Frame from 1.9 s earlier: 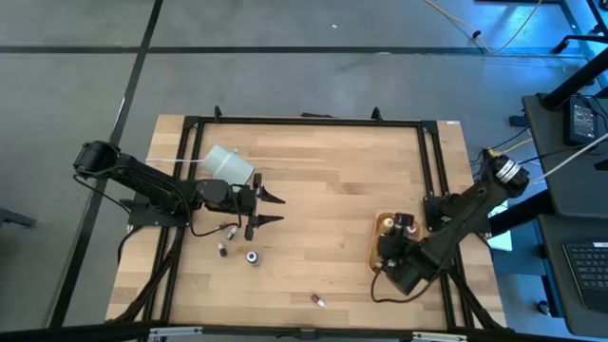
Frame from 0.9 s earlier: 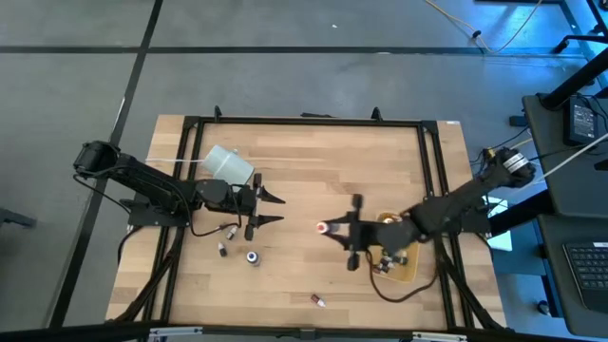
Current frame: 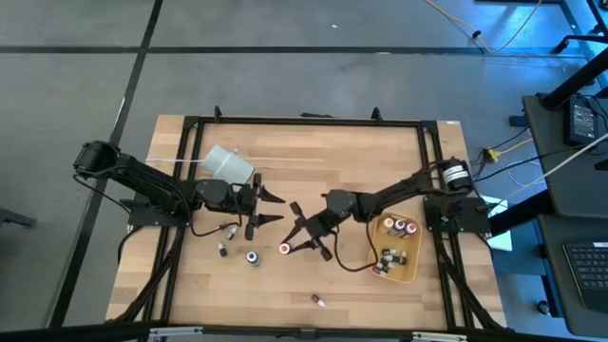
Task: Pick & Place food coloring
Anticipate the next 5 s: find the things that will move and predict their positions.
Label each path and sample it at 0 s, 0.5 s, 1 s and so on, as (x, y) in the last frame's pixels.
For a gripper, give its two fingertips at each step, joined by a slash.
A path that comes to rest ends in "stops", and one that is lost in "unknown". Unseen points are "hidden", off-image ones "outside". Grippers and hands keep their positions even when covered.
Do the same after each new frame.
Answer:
red food coloring bottle with white cap: (285, 249) (297, 233) (299, 228) (298, 223) stops
robot's right gripper: (287, 254)/(282, 247) (299, 238)/(295, 230) (301, 231)/(297, 224) (299, 222)/(296, 215) (299, 222)/(295, 215) (299, 224)/(295, 216) (301, 227)/(295, 213) (306, 223)/(297, 210) (311, 219)/(305, 202) (303, 225)/(295, 208) (302, 228)/(294, 213)

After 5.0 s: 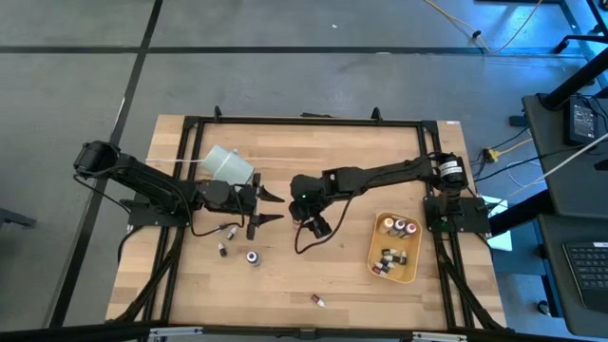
red food coloring bottle with white cap: (298, 221) hidden hidden hidden hidden hidden (400, 238) stops
robot's right gripper: (302, 228)/(294, 213) (301, 228)/(295, 216) (300, 225)/(297, 218) (345, 235)/(343, 226) (394, 237)/(395, 229) (399, 238)/(401, 231) (401, 239)/(403, 232) (402, 244)/(404, 235) (401, 243)/(404, 233) (401, 249)/(404, 233) (383, 244)/(383, 224)

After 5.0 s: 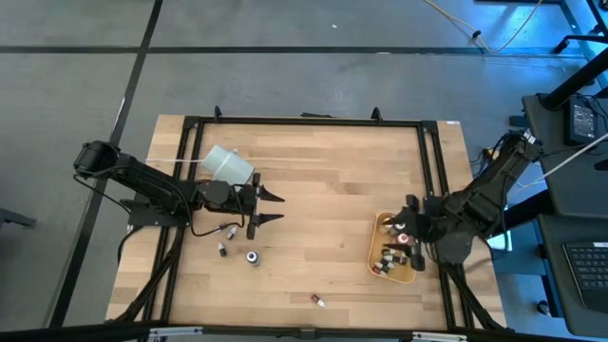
blue food coloring bottle with white cap: (253, 258) (253, 258) (253, 258) (253, 258) hidden hidden hidden hidden hidden (318, 200) (318, 202)
robot's left gripper: (285, 202)/(284, 215) (285, 202)/(284, 216) (285, 205)/(284, 218) (276, 218)/(276, 232) (267, 245)/(266, 259) (256, 247)/(255, 261) (255, 252)/(254, 260) (271, 239)/(271, 246) (308, 202)/(308, 209) (319, 195)/(319, 202) (318, 196)/(318, 204)
robot's right gripper: (383, 244)/(383, 224) (360, 251)/(356, 230) (329, 244)/(323, 225) (323, 243)/(318, 225) (323, 243)/(318, 225) (323, 243)/(318, 225) (323, 243)/(318, 225) (325, 242)/(320, 224) (342, 234)/(338, 216) (346, 230)/(342, 212) (346, 229)/(343, 211)

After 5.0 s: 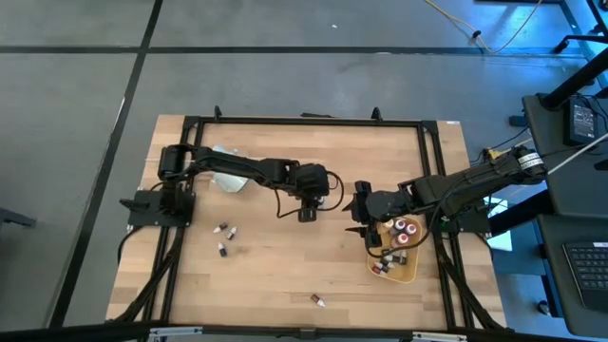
blue food coloring bottle with white cap: (318, 202) (318, 203) (318, 203) hidden hidden hidden hidden hidden (353, 227) (380, 235) (386, 237)
robot's left gripper: (318, 196)/(318, 204) (320, 197)/(320, 208) (313, 185)/(313, 198) (284, 197)/(282, 211) (279, 203)/(278, 216) stops
robot's right gripper: (346, 229)/(343, 211) (346, 229)/(344, 211) (344, 222)/(343, 204) (334, 213)/(334, 195) (319, 209)/(317, 192) (320, 209)/(318, 193) (321, 205)/(320, 194) (322, 205)/(321, 198) (353, 225)/(353, 217) (388, 234)/(391, 227) (392, 235)/(395, 228)

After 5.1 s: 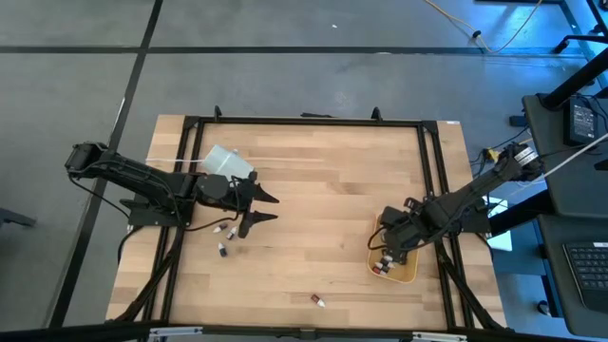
robot's left gripper: (279, 203)/(278, 216) (279, 202)/(278, 216) (279, 202)/(278, 216) (279, 202)/(278, 216) (279, 206)/(277, 220) (258, 213)/(260, 224) (231, 215)/(237, 225) (222, 219)/(229, 229) stops
robot's right gripper: (391, 236)/(394, 229) (390, 236)/(393, 228) (389, 236)/(393, 227) (370, 232)/(373, 222) (336, 236)/(334, 224) (318, 229)/(316, 218) (314, 224)/(313, 214) stops

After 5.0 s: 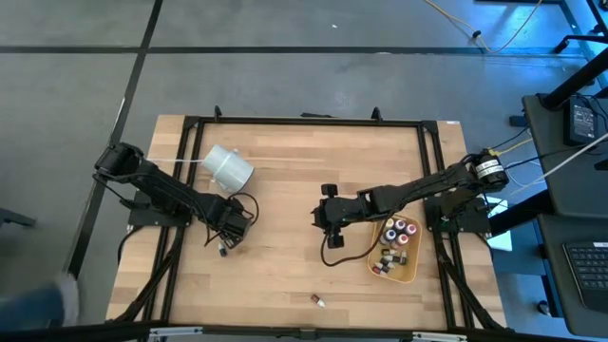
robot's left gripper: (221, 223)/(225, 229) (233, 223)/(235, 225) (293, 221)/(294, 224) (314, 222)/(314, 225) (311, 224)/(312, 228) (311, 226)/(311, 231) (311, 226)/(311, 231) (298, 222)/(298, 228) (278, 228)/(277, 235) stops
robot's right gripper: (313, 224)/(312, 214) (321, 223)/(320, 213) (343, 225)/(342, 214) (346, 227)/(346, 217) (345, 227)/(345, 217) (345, 227)/(345, 217) (345, 227)/(345, 217) (330, 230)/(329, 218) (313, 237)/(313, 217) (310, 235)/(311, 220) (313, 232)/(314, 223)

